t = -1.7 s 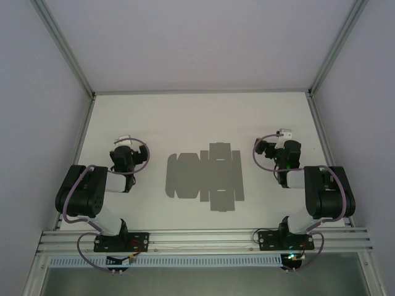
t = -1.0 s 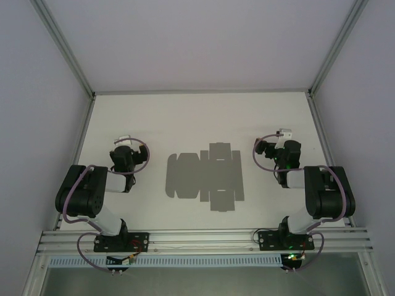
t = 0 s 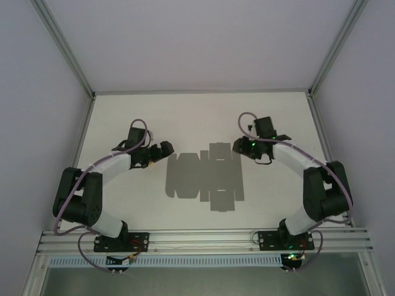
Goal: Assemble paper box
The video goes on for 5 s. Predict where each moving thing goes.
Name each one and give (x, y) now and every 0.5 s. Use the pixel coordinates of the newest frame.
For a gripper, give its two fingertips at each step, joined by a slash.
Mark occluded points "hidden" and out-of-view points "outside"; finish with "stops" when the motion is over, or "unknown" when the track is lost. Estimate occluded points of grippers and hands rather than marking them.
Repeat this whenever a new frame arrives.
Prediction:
grey cardboard box blank: (207, 176) (208, 174) (208, 172) (208, 168) (208, 163) (210, 166) (208, 151) (210, 127) (214, 125) (213, 125) (211, 129)
robot's left gripper: (155, 156)/(172, 149) (163, 163)/(180, 158) (169, 165)/(182, 160) (175, 154)/(183, 151) (187, 150)/(192, 149) (194, 155)/(196, 155) (192, 141)/(192, 141) (187, 124)/(187, 124) (188, 125)/(189, 125) (185, 122)/(185, 122) (184, 121)/(184, 122)
robot's right gripper: (236, 146)/(242, 148) (235, 160)/(238, 161) (235, 159)/(238, 160) (236, 157)/(238, 158) (234, 156)/(236, 157) (232, 155)/(236, 156) (239, 137)/(255, 145) (244, 127)/(255, 129) (243, 128)/(246, 129) (245, 128)/(245, 128) (237, 125)/(237, 125)

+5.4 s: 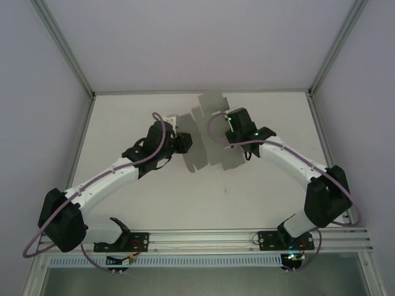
grey cardboard box blank: (209, 134) (206, 155) (207, 159) (208, 162) (207, 163) (204, 162) (202, 162) (201, 161) (199, 160) (200, 155) (201, 151)
robot's left gripper: (187, 135)/(191, 135) (159, 155)/(181, 151) (169, 123)/(190, 118) (187, 126)/(203, 124) (191, 129)/(203, 127) (195, 128)/(205, 125) (187, 130)/(198, 127) (196, 131)/(204, 128) (204, 127)/(206, 126) (190, 131)/(204, 125) (136, 147)/(155, 138)
robot's right gripper: (238, 128)/(238, 128) (231, 134)/(231, 134) (220, 135)/(220, 135) (218, 134)/(218, 134) (218, 134)/(218, 134) (217, 134)/(217, 134) (215, 133)/(215, 133) (216, 133)/(216, 133) (217, 134)/(217, 134) (213, 133)/(213, 133) (220, 126)/(220, 126)

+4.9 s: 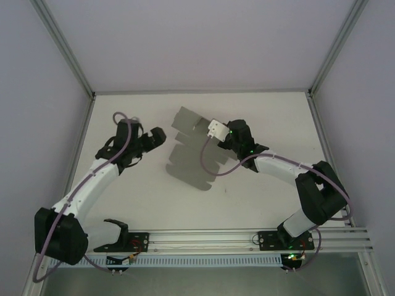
grey cardboard box blank: (201, 150) (198, 154) (202, 151) (201, 154) (199, 157) (198, 160) (199, 161) (202, 159) (204, 158) (204, 161) (202, 165)
robot's left gripper: (143, 142)/(162, 133) (149, 148)/(165, 142) (162, 144)/(176, 140) (179, 143)/(190, 143) (185, 139)/(193, 141) (162, 134)/(180, 138) (171, 145)/(180, 147) (186, 151)/(189, 152) (190, 147)/(190, 147) (188, 150)/(188, 150) (187, 153)/(187, 153)
robot's right gripper: (221, 125)/(221, 125) (218, 127)/(218, 127) (222, 126)/(222, 126) (223, 125)/(223, 125) (219, 134)/(219, 134) (221, 133)/(221, 133) (221, 134)/(221, 134) (221, 134)/(221, 134) (224, 132)/(224, 132) (216, 138)/(216, 138) (207, 149)/(207, 149)

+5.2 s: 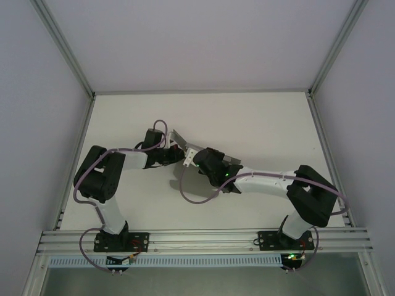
grey cardboard box blank: (201, 167) (202, 167) (207, 163) (205, 159) (206, 157) (207, 157) (206, 158) (207, 159) (208, 159) (210, 158) (213, 158)
robot's left gripper: (187, 154)/(187, 154) (187, 154)/(189, 154) (164, 146)/(181, 145) (161, 120)/(178, 124) (172, 128)/(182, 135) (180, 131)/(186, 137) (179, 134)/(183, 139) (174, 135)/(180, 142) (181, 140)/(181, 140) (189, 143)/(189, 143) (196, 144)/(196, 144)
robot's right gripper: (206, 151)/(206, 151) (208, 150)/(208, 150) (218, 137)/(218, 137) (210, 135)/(210, 135) (212, 133)/(212, 133) (212, 135)/(212, 135) (212, 136)/(212, 136) (213, 136)/(213, 136) (215, 136)/(215, 136) stops

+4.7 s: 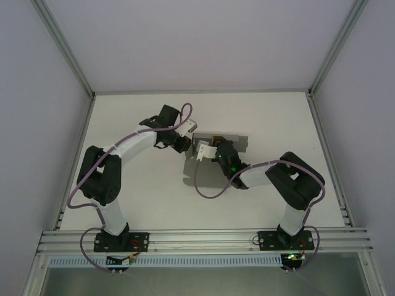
grey cardboard box blank: (211, 158) (214, 158) (214, 158) (213, 159) (213, 159) (214, 159) (214, 159) (214, 159) (214, 159) (215, 156) (219, 152)
robot's left gripper: (191, 144)/(191, 144) (196, 145)/(196, 145) (185, 145)/(196, 152) (154, 127)/(174, 128) (178, 142)/(191, 146) (189, 146)/(199, 152) (197, 148)/(205, 154) (198, 146)/(205, 151) (200, 145)/(205, 148) (201, 142)/(204, 143) (202, 141)/(204, 142)
robot's right gripper: (215, 136)/(215, 136) (219, 137)/(219, 137) (220, 139)/(220, 139) (219, 139)/(219, 139) (220, 139)/(220, 139) (220, 139)/(220, 139) (220, 139)/(220, 139) (219, 141)/(219, 141) (220, 140)/(220, 140) (220, 140)/(221, 137) (232, 136)/(234, 132)

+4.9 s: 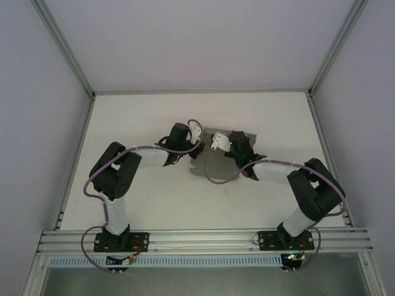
grey cardboard box blank: (219, 152) (219, 149) (218, 149) (217, 149) (215, 152) (215, 155) (214, 154) (212, 153) (213, 151) (212, 149) (210, 147)
robot's right gripper: (231, 137)/(233, 132) (233, 129)/(233, 129) (232, 131)/(232, 131) (230, 132)/(230, 132) (227, 136)/(227, 136) (227, 140)/(227, 140) (229, 137)/(229, 137) (233, 136)/(252, 122) (237, 136)/(254, 129) (233, 138)/(240, 135) (231, 139)/(231, 138)

